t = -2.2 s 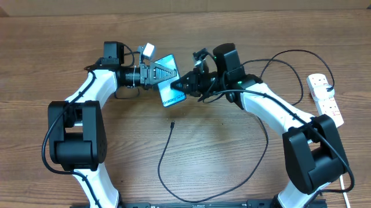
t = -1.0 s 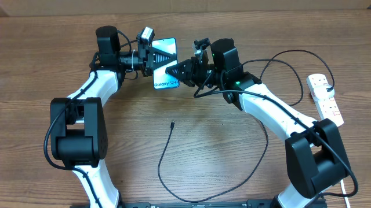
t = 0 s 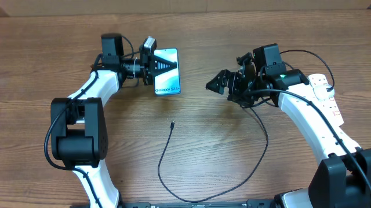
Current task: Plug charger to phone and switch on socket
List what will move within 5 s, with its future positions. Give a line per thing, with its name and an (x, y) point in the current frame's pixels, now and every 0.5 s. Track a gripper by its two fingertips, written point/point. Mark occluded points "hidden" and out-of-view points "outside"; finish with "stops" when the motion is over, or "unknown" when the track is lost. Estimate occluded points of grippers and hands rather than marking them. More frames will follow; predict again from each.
Galaxy S24+ phone: (167, 72) (175, 94) (182, 111) (182, 107) (184, 93) (184, 91) (185, 89) (180, 86) (169, 84) (135, 90) (133, 90)
robot's left gripper: (176, 68)/(176, 68) (185, 102)/(185, 102) (191, 108)/(191, 108) (191, 108)/(191, 108) (190, 89)/(190, 89) (189, 88)/(189, 88) (190, 85)/(190, 85) (192, 83)/(192, 83) (178, 79)/(178, 79) (142, 84)/(142, 84) (141, 85)/(141, 85)
robot's right gripper: (209, 88)/(228, 97) (211, 87)/(232, 96) (211, 87)/(232, 96) (211, 87)/(232, 96) (211, 87)/(232, 96) (211, 87)/(232, 96) (211, 87)/(232, 96) (211, 87)/(232, 95) (208, 92)/(208, 92) (177, 119)/(187, 121) (172, 125)/(182, 126)

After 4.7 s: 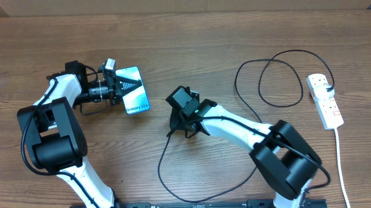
black charger cable: (256, 117) (256, 117) (257, 116) (261, 115) (266, 113) stops
robot's right gripper: (174, 122)/(184, 124) (171, 128)/(180, 130) (175, 132)/(175, 132) (216, 109)/(216, 109) (216, 114)/(225, 115) (219, 111)/(226, 112) (219, 112)/(223, 113) (219, 110)/(222, 110) stops

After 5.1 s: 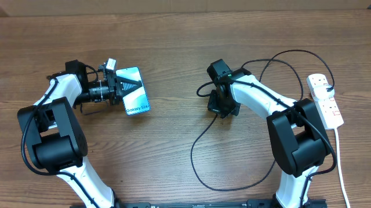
Galaxy S24+ phone: (133, 91) (134, 97) (136, 93) (132, 84) (130, 79) (129, 77) (129, 75) stops
black charger cable: (267, 112) (266, 112) (264, 114) (255, 114) (249, 113) stops
robot's left gripper: (140, 85)/(140, 85) (142, 92)/(142, 92) (145, 85)/(145, 85) (141, 78)/(141, 78) (138, 70)/(138, 70) (138, 68)/(138, 68) stops
robot's right gripper: (219, 112)/(219, 112) (214, 110)/(214, 110) (188, 116)/(188, 116) (157, 127)/(157, 127) (142, 122)/(142, 122) (140, 118)/(140, 118) (145, 112)/(145, 112) (143, 113)/(143, 113) (142, 114)/(142, 114) (142, 111)/(142, 111) (141, 111)/(141, 111)

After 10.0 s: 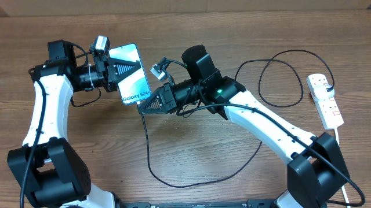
Galaxy S24+ phone: (130, 74) (130, 73) (127, 70) (131, 70) (141, 73) (140, 72) (139, 70) (139, 70) (145, 74) (154, 77) (159, 77)
robot's left gripper: (139, 67)/(139, 67) (140, 67)/(140, 67) (137, 63)/(137, 63) (137, 63)/(137, 63) (151, 67)/(151, 67) (151, 67)/(151, 67) (150, 65)/(150, 65) (148, 64)/(148, 64) (154, 70)/(154, 70) (165, 73)/(165, 73) (169, 73)/(169, 73)
robot's right gripper: (141, 110)/(141, 110) (143, 108)/(143, 108) (140, 102)/(140, 102) (139, 99)/(139, 99) (145, 106)/(158, 108) (148, 109)/(149, 108) (146, 106)/(146, 106) (144, 102)/(144, 102) (160, 73)/(166, 76) (163, 84)/(167, 88) (156, 92)/(159, 93)

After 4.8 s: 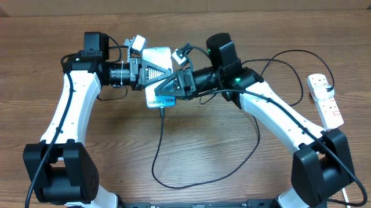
Galaxy S24+ phone: (159, 77) (159, 77) (159, 76) (172, 81) (188, 90) (189, 99) (186, 100) stops
black charger cable: (250, 112) (250, 112) (250, 112) (254, 114) (258, 116) stops
robot's left gripper: (168, 73)/(168, 73) (169, 73)/(169, 73) (169, 71)/(169, 71) (164, 76)/(168, 67) (137, 86)/(155, 73) (113, 90)/(137, 79) stops
robot's right gripper: (157, 93)/(160, 95) (156, 89)/(159, 88) (160, 88)/(161, 88) (167, 88)/(167, 88) (189, 100)/(189, 100) (188, 109)/(188, 109) (182, 110)/(189, 111) (183, 106)/(192, 108) (202, 96)/(217, 98) (272, 82)/(272, 82) (350, 85)/outside

